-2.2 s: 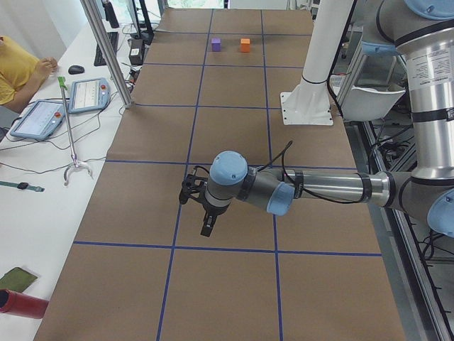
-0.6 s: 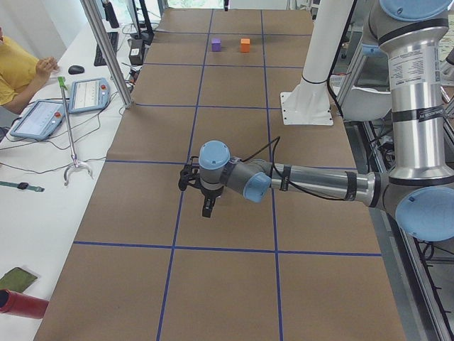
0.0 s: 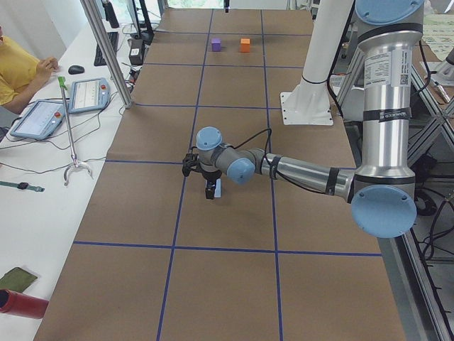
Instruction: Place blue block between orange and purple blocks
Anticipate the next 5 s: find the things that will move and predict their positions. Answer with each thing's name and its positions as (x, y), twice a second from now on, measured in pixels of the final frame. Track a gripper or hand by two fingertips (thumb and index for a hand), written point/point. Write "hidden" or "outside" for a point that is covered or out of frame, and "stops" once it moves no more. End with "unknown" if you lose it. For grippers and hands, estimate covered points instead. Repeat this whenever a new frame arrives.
light blue block: (214, 188) (212, 185) (210, 183) (209, 181) (217, 142) (226, 101) (226, 86) (225, 87) hidden hidden hidden
robot's left gripper: (212, 198)/(215, 179) (215, 193)/(217, 176) (218, 197)/(219, 180) (212, 186)/(213, 176) (211, 145)/(211, 136) (230, 102)/(229, 95) (229, 89)/(229, 84) (229, 91)/(228, 82) (223, 84)/(223, 73) (215, 103)/(215, 90) (213, 120)/(214, 106)
robot's right gripper: (226, 11)/(225, 6) (226, 12)/(225, 6) (226, 12)/(225, 7) (226, 12)/(225, 7) (226, 12)/(225, 7) (225, 13)/(224, 8) (226, 15)/(224, 10) (225, 17)/(224, 13) (219, 28)/(219, 25) (213, 56)/(219, 51) (221, 79)/(228, 74)

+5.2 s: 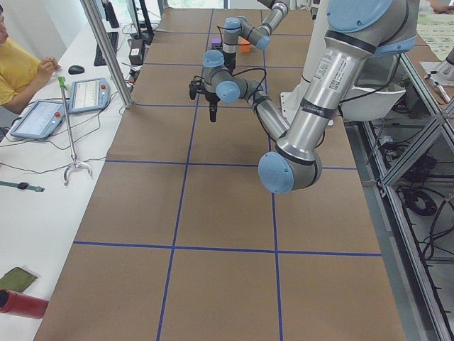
human hand on the left: (50, 61)/(55, 67) (50, 61)/(55, 67) (49, 61)/(54, 66) (49, 61)/(54, 66) (57, 63)/(63, 67) (68, 65)/(75, 68) (77, 68)/(85, 70) (54, 54)/(62, 56) (20, 32)/(25, 34) (16, 30)/(21, 33) (31, 44)/(36, 48)
robot's right gripper: (220, 82)/(228, 76) (219, 84)/(226, 78) (220, 86)/(227, 80) (221, 87)/(227, 82) (214, 65)/(219, 62) (220, 38)/(222, 35) (224, 37)/(226, 34) (226, 39)/(228, 36) (227, 41)/(228, 38) (228, 43)/(230, 41) (229, 44)/(230, 41)

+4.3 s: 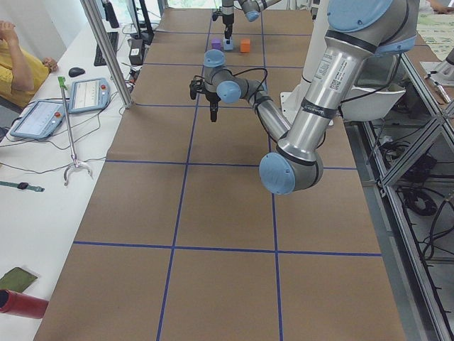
human hand on the left: (10, 24)/(15, 26) (25, 38)/(30, 42) (39, 52)/(45, 57) (50, 63)/(56, 69) stops
robot's left gripper: (214, 121)/(215, 107) (214, 121)/(215, 107) (214, 121)/(215, 107) (214, 121)/(215, 107) (214, 121)/(215, 106) (214, 122)/(215, 107) (212, 144)/(215, 128) (200, 180)/(207, 162) (189, 221)/(200, 199) (184, 235)/(196, 213) (183, 237)/(195, 215)
robot's right gripper: (228, 43)/(229, 40) (228, 44)/(230, 41) (229, 44)/(230, 41) (229, 45)/(231, 41) (228, 44)/(231, 39) (228, 34)/(230, 30) (224, 20)/(225, 16) (221, 12)/(222, 8) (219, 7)/(220, 3) stops

